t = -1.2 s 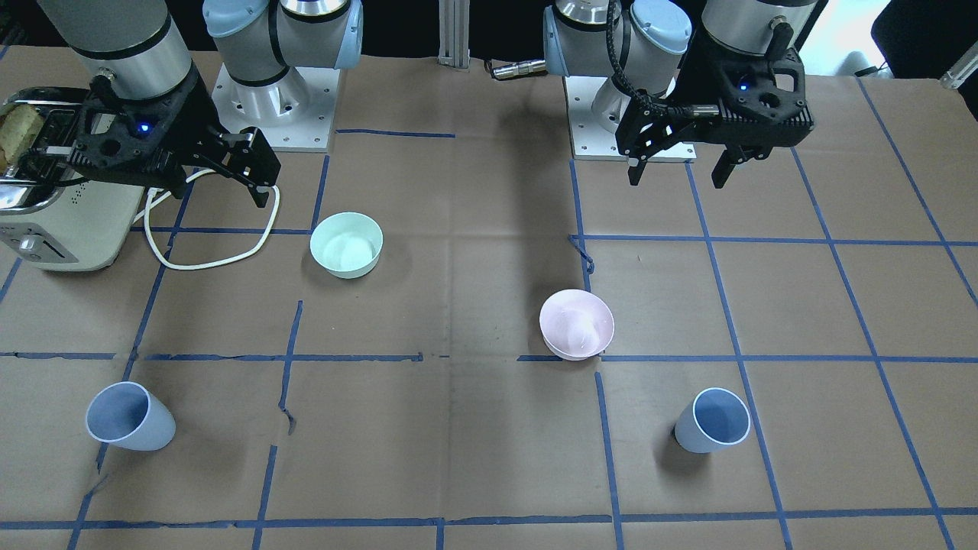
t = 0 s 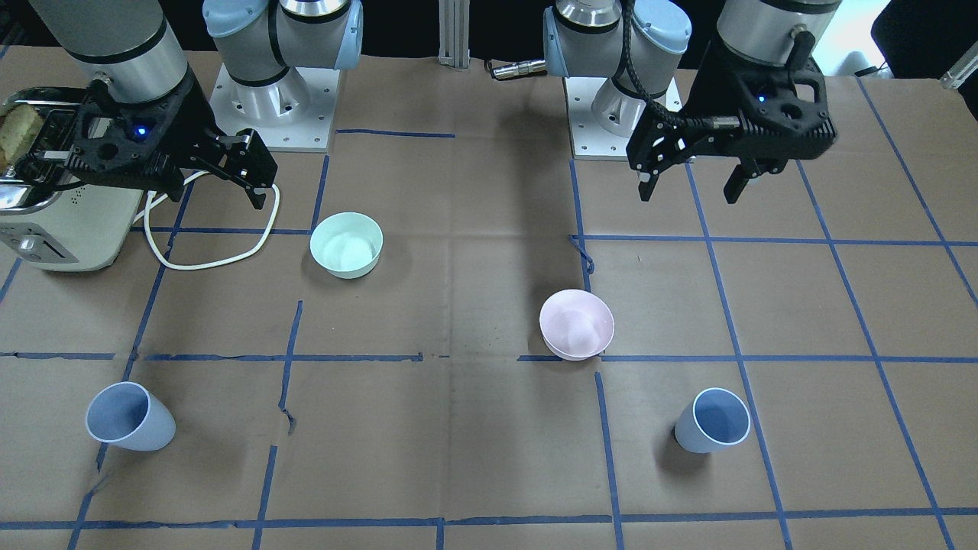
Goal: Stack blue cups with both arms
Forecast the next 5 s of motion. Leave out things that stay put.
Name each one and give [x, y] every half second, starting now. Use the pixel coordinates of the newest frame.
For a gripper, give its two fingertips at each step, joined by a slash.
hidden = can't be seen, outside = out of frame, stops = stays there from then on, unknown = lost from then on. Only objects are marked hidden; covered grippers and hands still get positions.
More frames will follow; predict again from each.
blue cup: [131, 416] [131, 416] [131, 416] [131, 416] [131, 416] [132, 413] [126, 396] [112, 366] [98, 336] [138, 320] [279, 330]
blue cup: [712, 420] [712, 420] [712, 420] [713, 423] [713, 428] [650, 439] [560, 444] [515, 438] [470, 431] [440, 426] [440, 426]
robot's left gripper: [729, 217]/[651, 215] [743, 336]/[670, 334] [723, 410]/[660, 405] [708, 428]/[655, 424] [693, 428]/[690, 428] [644, 444]/[641, 444] [503, 454]/[500, 455] [428, 436]/[424, 437] [446, 419]/[408, 422] [520, 342]/[447, 344] [647, 236]/[567, 228]
robot's right gripper: [258, 206]/[183, 200] [174, 275]/[93, 275] [72, 364]/outside [84, 404]/[6, 409] [120, 409]/[51, 415] [119, 407]/[80, 411] [93, 409]/[89, 409] [50, 349]/[46, 349] [46, 313]/[41, 313] [78, 317]/[74, 317] [239, 321]/[235, 320]

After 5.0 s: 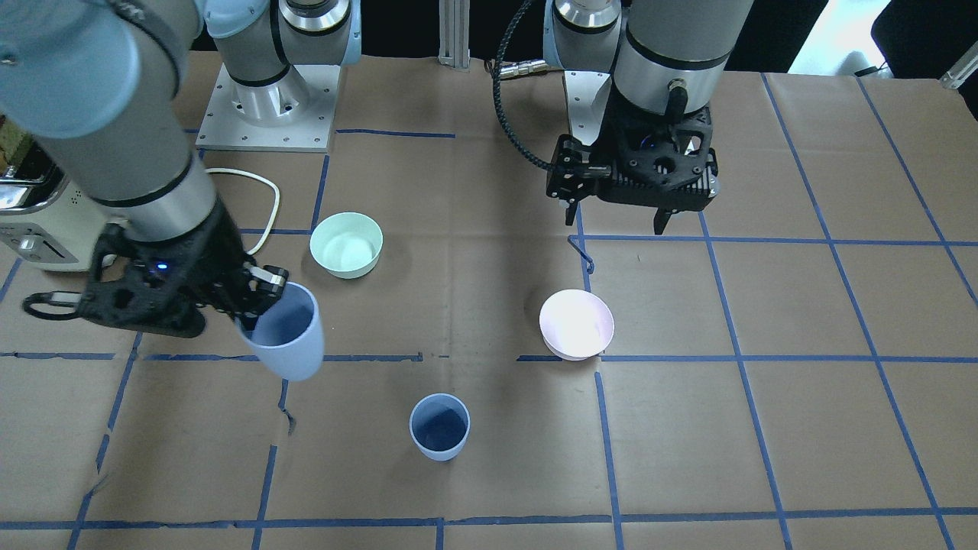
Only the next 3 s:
blue cup: [284, 330] [341, 360] [397, 390] [440, 413] stops
robot's left gripper: [650, 232]/[570, 224] [698, 193]/[621, 188] [708, 185]/[631, 183] stops
robot's right gripper: [247, 321]/[243, 320] [400, 338]/[396, 338] [413, 387]/[409, 386] [410, 395]/[406, 394] [411, 395]/[406, 394] [417, 383]/[345, 373] [322, 254]/[240, 247]

